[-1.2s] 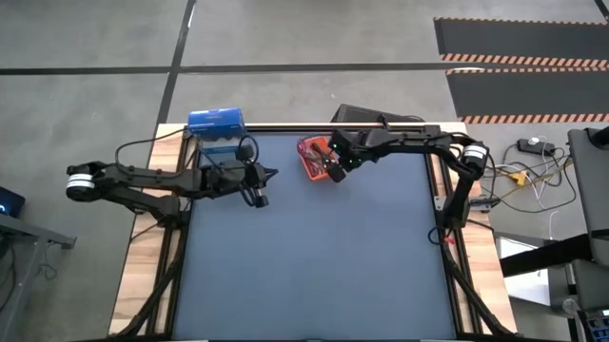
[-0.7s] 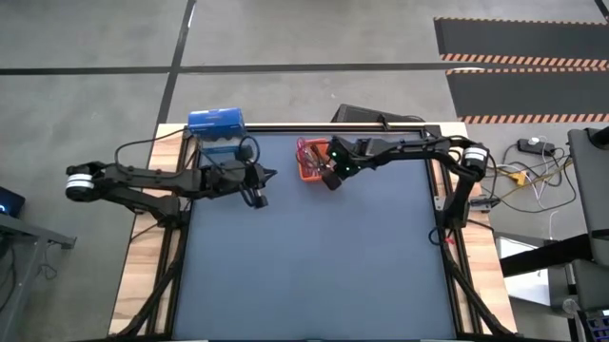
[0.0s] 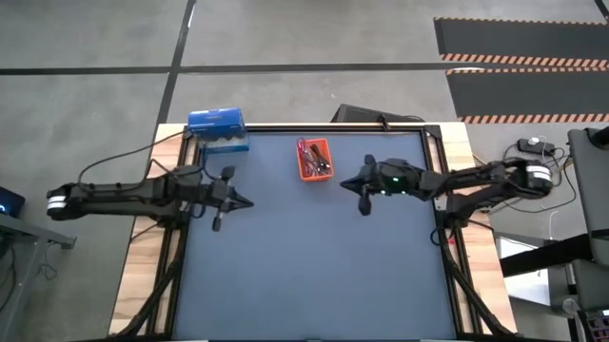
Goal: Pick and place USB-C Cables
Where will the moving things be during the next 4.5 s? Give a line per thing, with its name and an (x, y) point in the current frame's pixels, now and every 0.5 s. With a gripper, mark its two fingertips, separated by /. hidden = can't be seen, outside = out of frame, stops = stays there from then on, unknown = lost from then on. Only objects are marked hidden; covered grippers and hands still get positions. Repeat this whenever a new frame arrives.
robot's left gripper: (253, 203)/(253, 203) (242, 204)/(242, 204) stops
robot's right gripper: (338, 184)/(338, 184) (365, 188)/(365, 188) (380, 190)/(380, 190) (387, 195)/(387, 195) (389, 203)/(389, 203) stops

